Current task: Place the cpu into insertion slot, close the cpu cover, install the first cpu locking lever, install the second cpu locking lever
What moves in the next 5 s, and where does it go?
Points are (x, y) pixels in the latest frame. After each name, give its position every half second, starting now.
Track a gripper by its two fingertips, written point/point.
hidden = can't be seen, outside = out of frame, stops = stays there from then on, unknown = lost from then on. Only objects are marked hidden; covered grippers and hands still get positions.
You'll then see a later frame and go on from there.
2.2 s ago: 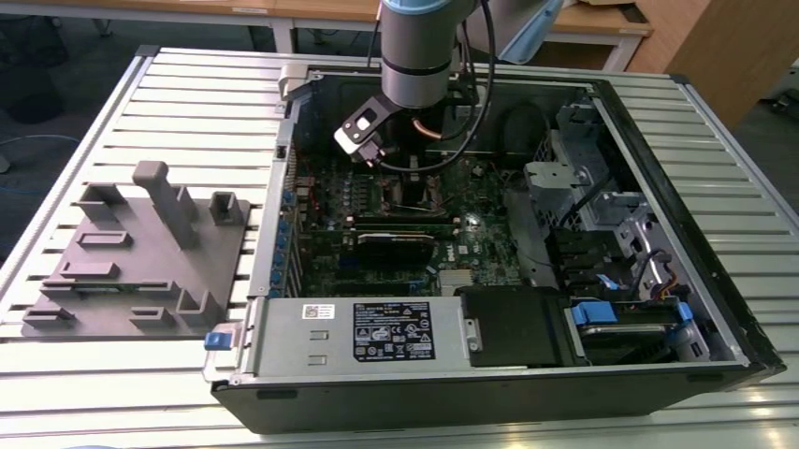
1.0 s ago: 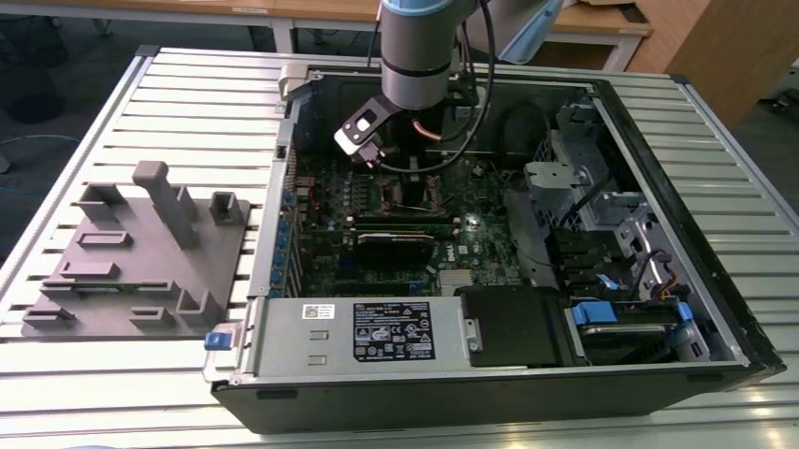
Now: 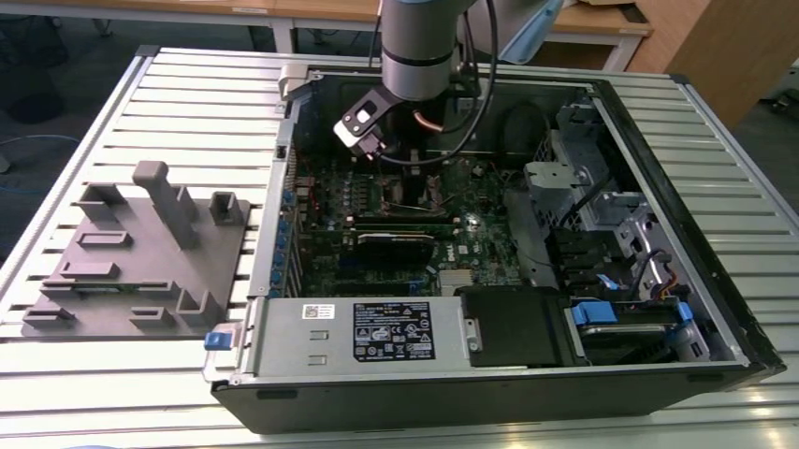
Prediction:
gripper: (409, 206)/(407, 181) (409, 205)/(407, 179) (409, 205)/(407, 179) (409, 204)/(407, 178) (410, 202)/(408, 176) (410, 201)/(408, 176) (410, 201)/(408, 176) (409, 200)/(408, 178) (409, 195)/(408, 185) stops

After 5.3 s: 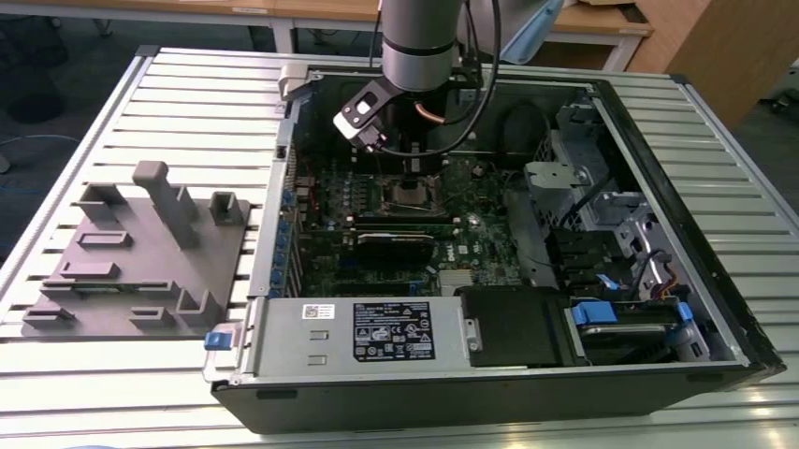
gripper: (409, 189)/(409, 189) (409, 188)/(409, 188) (409, 187)/(409, 187) (409, 187)/(409, 187) (409, 185)/(409, 185) (410, 183)/(410, 183) (410, 180)/(410, 180) (410, 178)/(410, 177) stops

